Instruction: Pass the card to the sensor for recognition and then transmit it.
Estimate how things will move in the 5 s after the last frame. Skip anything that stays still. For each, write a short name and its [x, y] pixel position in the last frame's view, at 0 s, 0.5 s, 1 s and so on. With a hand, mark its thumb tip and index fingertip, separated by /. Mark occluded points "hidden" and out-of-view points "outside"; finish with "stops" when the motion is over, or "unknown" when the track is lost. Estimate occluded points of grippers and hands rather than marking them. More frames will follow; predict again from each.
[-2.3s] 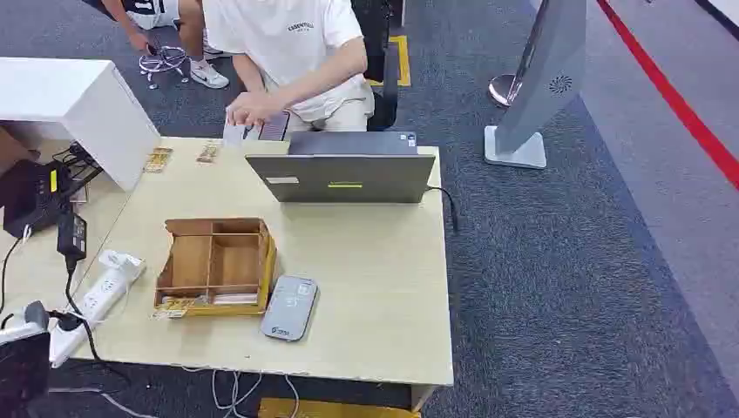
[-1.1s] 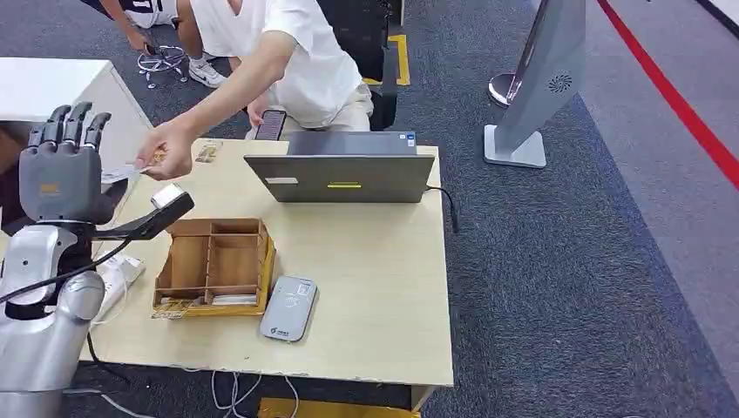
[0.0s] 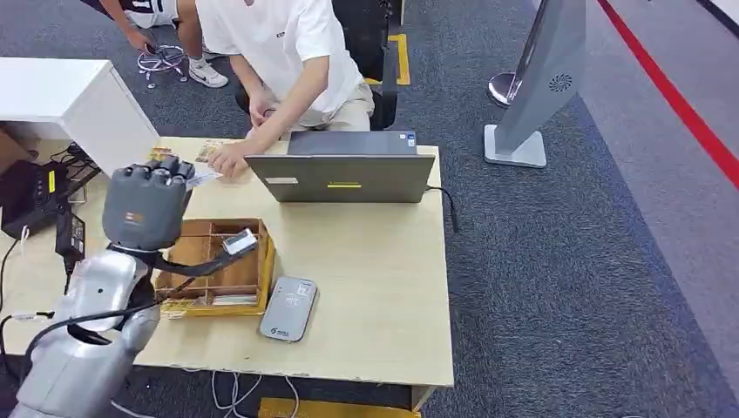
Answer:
white card: [197, 179] hidden hidden hidden hidden [239, 199] [166, 143] hidden hidden hidden hidden
black smartphone: hidden hidden hidden [254, 125] hidden [268, 121] [266, 121] [266, 122] [263, 121] [267, 120] [270, 120]
robot hand: [185, 187]/[188, 169] [216, 220]/[221, 202] [247, 254]/[254, 236] [275, 283]/[284, 266] [276, 291]/[286, 277] [232, 206]/[237, 188] [158, 153]/[161, 131] [156, 165]/[158, 104] [169, 243]/[184, 185] [167, 327]/[194, 271] [166, 349]/[190, 289]
human hand on the right: [217, 157]/[211, 165] [218, 156]/[213, 164] [220, 155]/[215, 163] [221, 154]/[216, 162] [215, 146]/[212, 158] [241, 165]/[202, 142] [171, 130]/[153, 117] [173, 151]/[165, 157] [225, 163]/[224, 173] [279, 121]/[278, 129] [328, 121]/[332, 129]

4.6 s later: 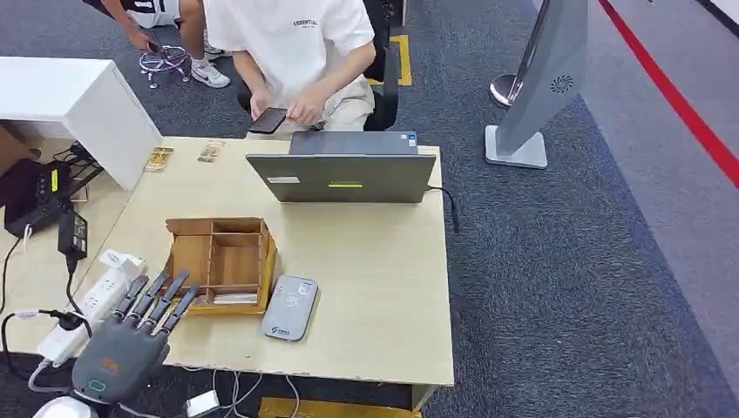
yellow printed card: [176, 306] [176, 306] [176, 306] [176, 306] [176, 306] [176, 306] hidden hidden [125, 179] hidden hidden
robot hand: [166, 344]/[195, 288] [166, 350]/[188, 290] [159, 338]/[167, 274] [175, 326]/[181, 266] [182, 318]/[186, 259] [182, 312]/[185, 274] [180, 308]/[183, 287] [175, 290]/[177, 270] [148, 212]/[145, 196] [115, 171]/[109, 152] [109, 175]/[101, 147]
human hand on the right: [290, 110]/[288, 118] [337, 124]/[343, 132] [342, 122]/[345, 132] [339, 123]/[344, 132] [340, 124]/[345, 132] [342, 124]/[346, 132] [342, 124]/[346, 132] [331, 119]/[335, 128] [278, 98]/[279, 110] [170, 106]/[170, 147] [128, 144]/[123, 171]
background person's hand: [155, 44]/[150, 52] [154, 44]/[149, 51] [154, 44]/[149, 51] [150, 42]/[146, 50] [146, 42]/[142, 51] [145, 42]/[140, 50] [142, 42]/[137, 51] [143, 39]/[139, 48] [159, 26]/[156, 36] outside outside

